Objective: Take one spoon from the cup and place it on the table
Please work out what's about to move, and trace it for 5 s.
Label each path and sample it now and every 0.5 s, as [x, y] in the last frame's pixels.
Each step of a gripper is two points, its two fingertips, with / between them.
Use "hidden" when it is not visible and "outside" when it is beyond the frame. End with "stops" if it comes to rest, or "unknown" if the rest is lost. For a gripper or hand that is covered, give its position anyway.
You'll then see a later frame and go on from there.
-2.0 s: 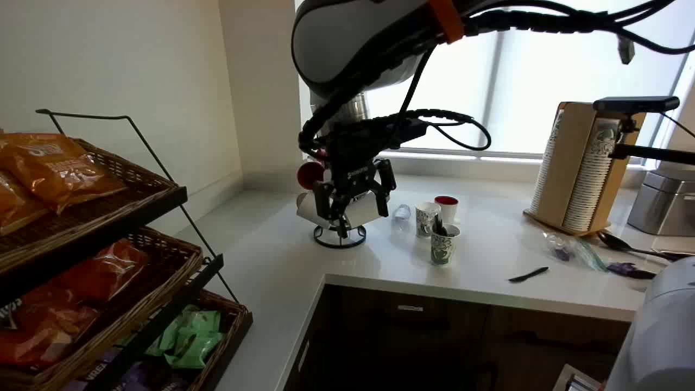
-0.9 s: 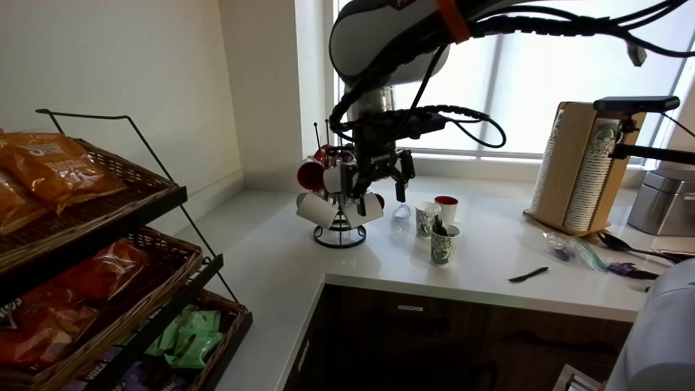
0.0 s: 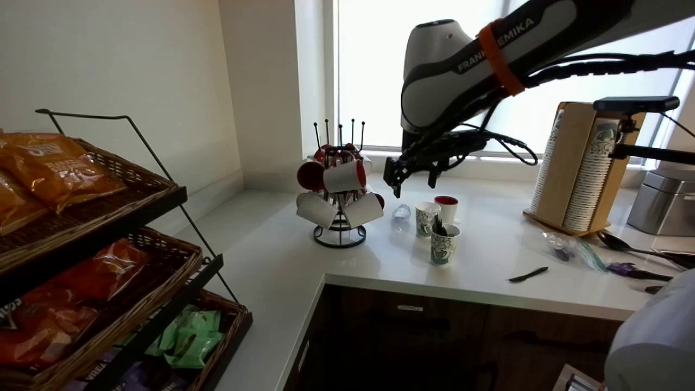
gripper: [431, 187]/[399, 196] [466, 192]/[433, 199] [465, 191]/[432, 198] [470, 200]/[438, 205] [474, 215]/[444, 221] [476, 220]/[446, 225] [474, 221]/[444, 227] [473, 224]/[445, 230] [464, 232]/[447, 235] [461, 232]/[441, 237] [458, 235]/[444, 239]

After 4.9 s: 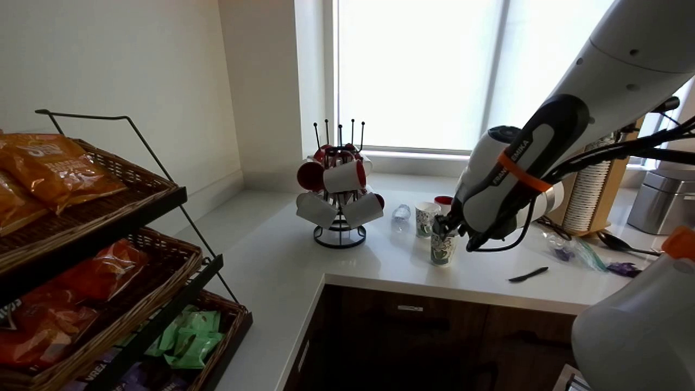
black plastic spoon: [441, 235] [441, 235] [440, 232] [439, 229] [438, 225] [438, 217] [438, 202] [454, 183] [497, 175] [510, 198] [505, 215]
gripper: [459, 234]/[442, 239] [455, 232]/[449, 234] [453, 229]/[451, 230] [451, 221]/[450, 221] [451, 212]/[450, 212] [450, 202]/[449, 203] [448, 188]/[447, 188] [458, 173]/[457, 173] [512, 161]/[511, 162] [524, 185]/[523, 186] [512, 208]/[511, 209]

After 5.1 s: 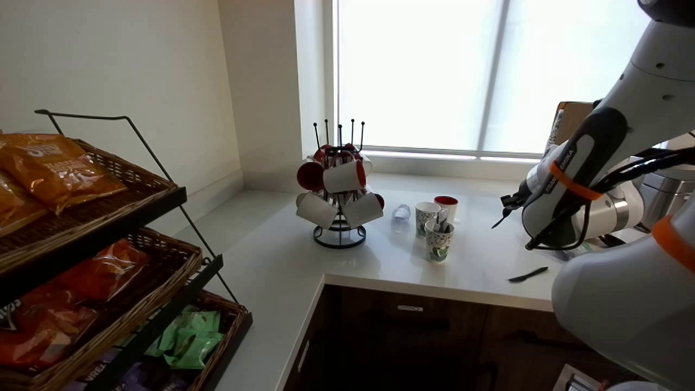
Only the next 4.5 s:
black plastic spoon: [503, 218] [505, 223] [503, 236] [484, 237] [470, 218] stops
gripper: [512, 208]/[511, 208] [514, 213]/[513, 213] [519, 229]/[518, 229] [509, 244]/[505, 246] [508, 252]/[490, 259] [510, 250]/[485, 260] [519, 252]/[492, 262] [506, 250]/[478, 258] [469, 257]/[440, 263] [505, 278]/[476, 286]

